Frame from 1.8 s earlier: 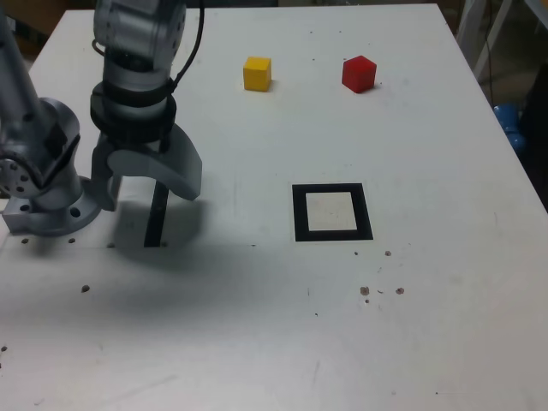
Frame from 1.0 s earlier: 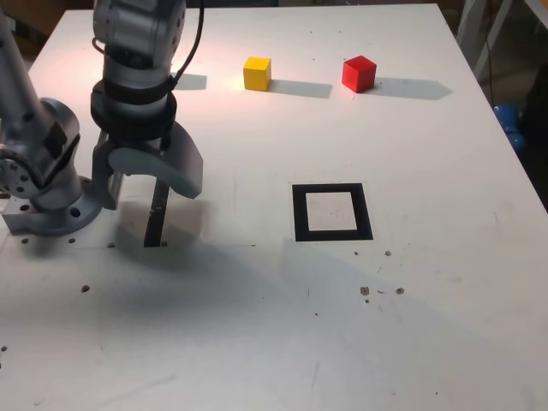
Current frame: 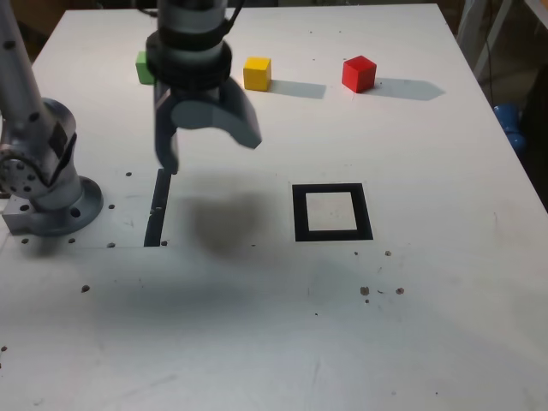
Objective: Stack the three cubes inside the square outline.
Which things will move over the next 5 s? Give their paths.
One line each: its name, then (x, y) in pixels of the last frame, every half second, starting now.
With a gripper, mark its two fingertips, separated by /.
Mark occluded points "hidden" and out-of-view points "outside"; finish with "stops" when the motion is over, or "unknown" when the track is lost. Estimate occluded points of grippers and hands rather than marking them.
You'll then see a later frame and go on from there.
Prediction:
red cube: (359, 74) (359, 74) (359, 74) (359, 74) (359, 74) (358, 75) (354, 75) (350, 75) (346, 73) (341, 74) (332, 104)
gripper: (252, 158)/(177, 156) (309, 128)/(242, 126) (358, 101)/(298, 103) (375, 87)/(323, 94) (381, 75)/(333, 85) (385, 79)/(340, 88) (380, 87)/(341, 95) (360, 89)/(340, 93) (356, 90)/(338, 93) (351, 88)/(331, 89) (346, 116)/(321, 115)

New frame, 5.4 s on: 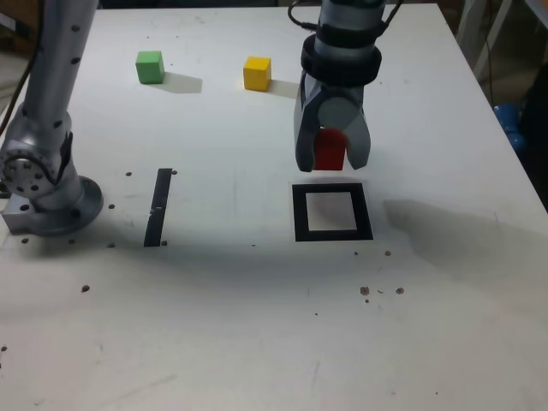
red cube: (329, 149) (334, 183) (331, 191) (331, 195) (331, 198) stops
gripper: (343, 167)/(317, 164) (349, 203)/(321, 200) (347, 211)/(319, 208) (385, 215)/(312, 208) (360, 183)/(288, 178) (307, 107)/(242, 95) (283, 70)/(224, 56) (284, 81)/(232, 66) (272, 85)/(242, 76) (264, 87)/(241, 80) (267, 89)/(244, 82)

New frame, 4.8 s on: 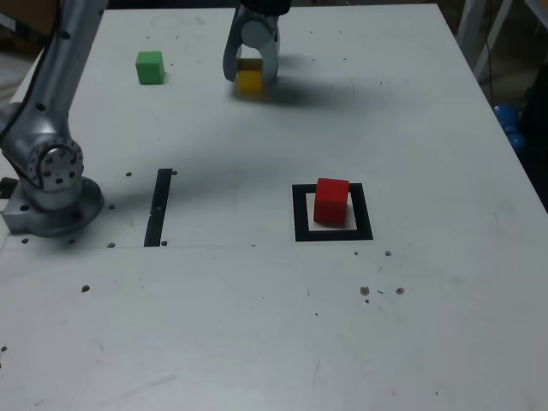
yellow cube: (250, 75) (261, 67) (281, 81) (302, 107) (325, 147) (330, 167) (333, 175) (336, 177) (330, 174) stops
gripper: (264, 88)/(242, 81) (275, 79)/(252, 72) (295, 92)/(269, 85) (318, 119)/(289, 112) (343, 163)/(312, 155) (345, 181)/(315, 173) (352, 191)/(317, 179) (384, 197)/(312, 172) (340, 135)/(268, 114) (287, 77)/(218, 63) (238, 46)/(174, 34)

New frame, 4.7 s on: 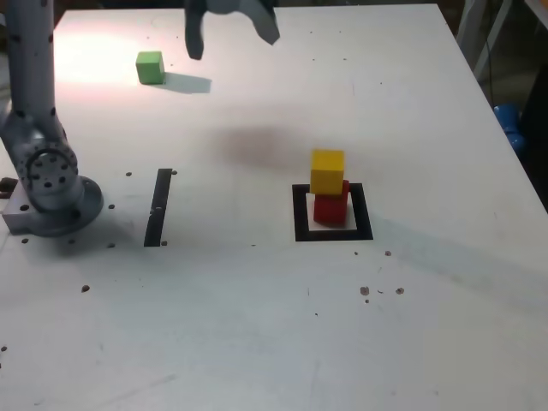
green cube: (150, 68) (150, 68) (150, 68) (150, 68) (150, 68) (146, 69) (140, 71) (147, 68) (175, 64) (213, 71) (261, 85)
gripper: (268, 63)/(202, 51) (221, 38)/(159, 26) (189, 52)/(129, 36) (177, 72)/(121, 57) (167, 80)/(126, 69) (144, 77)/(127, 72) (144, 78)/(127, 73) (153, 78)/(135, 73) (184, 62)/(165, 55) (224, 81)/(203, 74) (271, 92)/(248, 86)

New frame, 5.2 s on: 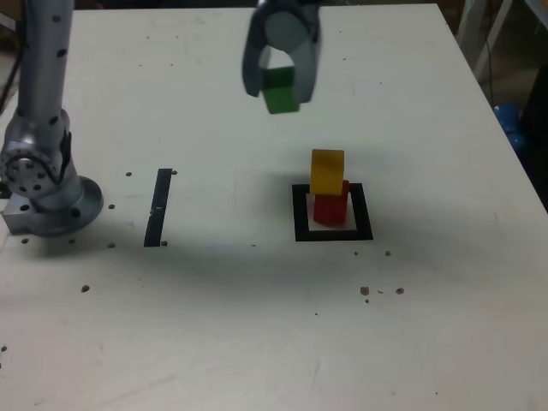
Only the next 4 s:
green cube: (280, 90) (308, 106) (322, 123) (325, 133) (328, 138) (330, 143) stops
gripper: (293, 100)/(270, 93) (326, 114)/(303, 107) (336, 137)/(313, 129) (337, 142)/(314, 133) (388, 162)/(312, 134) (386, 159)/(310, 130) (320, 127)/(243, 102) (243, 156)/(168, 137) (204, 194)/(129, 180)

